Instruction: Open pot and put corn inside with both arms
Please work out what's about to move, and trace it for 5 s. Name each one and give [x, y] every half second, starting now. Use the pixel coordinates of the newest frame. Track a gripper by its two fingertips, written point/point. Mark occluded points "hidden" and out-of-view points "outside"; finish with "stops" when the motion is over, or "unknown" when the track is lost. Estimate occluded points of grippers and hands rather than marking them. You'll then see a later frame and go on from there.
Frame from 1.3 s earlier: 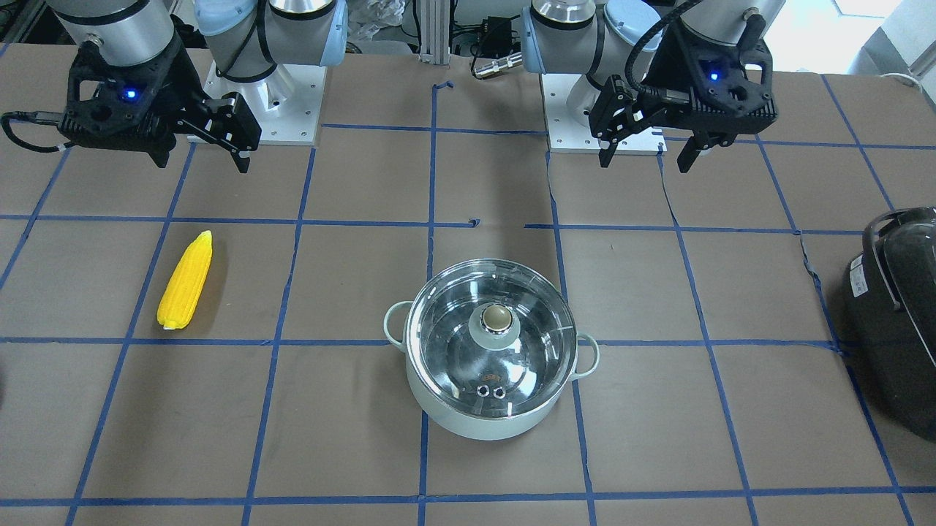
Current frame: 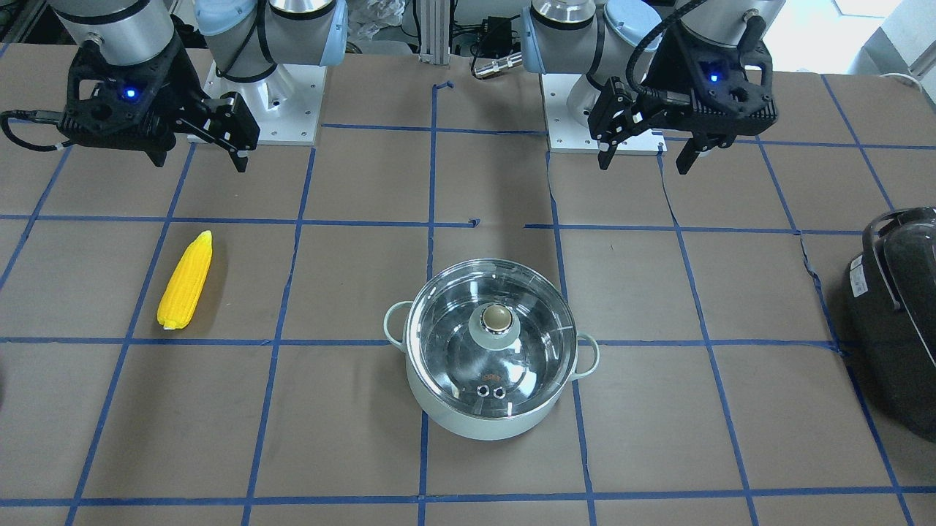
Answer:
yellow corn cob: [186, 281] [186, 281] [186, 281] [186, 281] [186, 281] [186, 281] [183, 283] [177, 288] [170, 293] [202, 308] [275, 334]
glass pot lid: [491, 335] [491, 335] [491, 335] [491, 335] [491, 335] [491, 335] [495, 334] [505, 331] [514, 329] [574, 330] [691, 335]
robot's left gripper: [675, 170]/[604, 166] [676, 170]/[604, 166] [677, 174]/[605, 169] [665, 212]/[592, 208] [566, 288]/[497, 286] [526, 316]/[461, 315] [519, 328]/[460, 327] [516, 329]/[471, 328] [525, 322]/[490, 322] [604, 310]/[567, 313] [726, 328]/[692, 329]
robot's right gripper: [242, 168]/[167, 163] [242, 168]/[167, 163] [242, 168]/[167, 163] [237, 177]/[163, 169] [179, 231]/[116, 215] [191, 279]/[137, 263] [212, 286]/[160, 276] [219, 283]/[170, 274] [202, 284]/[174, 278] [189, 314]/[164, 308] [275, 327]/[246, 324]

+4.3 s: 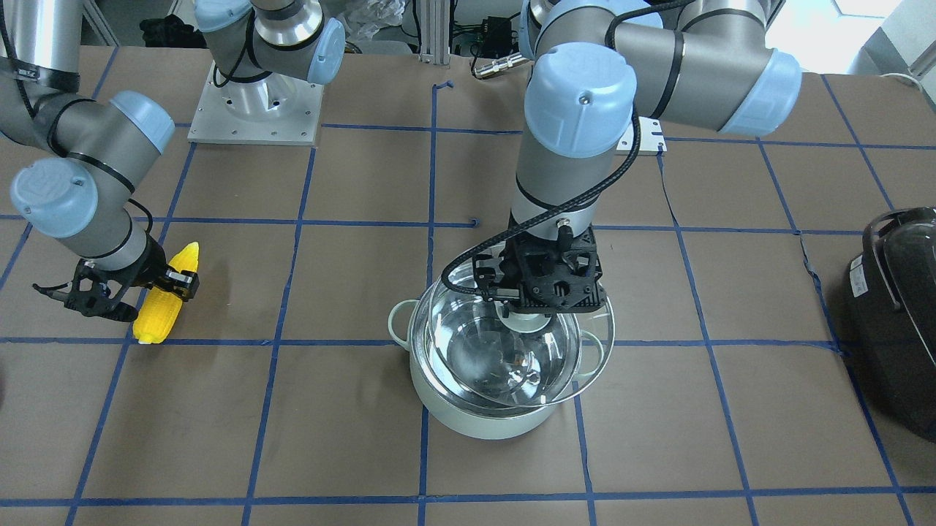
yellow corn cob: [167, 295] [240, 322] [313, 343] [383, 346] [454, 349] [503, 351] stops
glass pot lid: [519, 327] [636, 332] [725, 337] [722, 340] [719, 344] stops
robot's left gripper: [546, 312]/[509, 313] [673, 320]/[636, 322] [756, 333]/[724, 333] [742, 342]/[713, 340] [738, 342]/[711, 340] [737, 343]/[711, 341] [739, 343]/[712, 342] [740, 341]/[713, 341] [761, 335]/[711, 337] [748, 298]/[687, 305] [681, 229]/[607, 231]
robot's right gripper: [189, 297]/[165, 291] [221, 323]/[193, 318] [354, 330]/[328, 329] [479, 329]/[456, 332] [506, 335]/[483, 340] [527, 324]/[475, 338] [493, 328]/[427, 342] [363, 309]/[290, 309] [284, 259]/[209, 254] [244, 234]/[168, 229] [245, 207]/[170, 204]

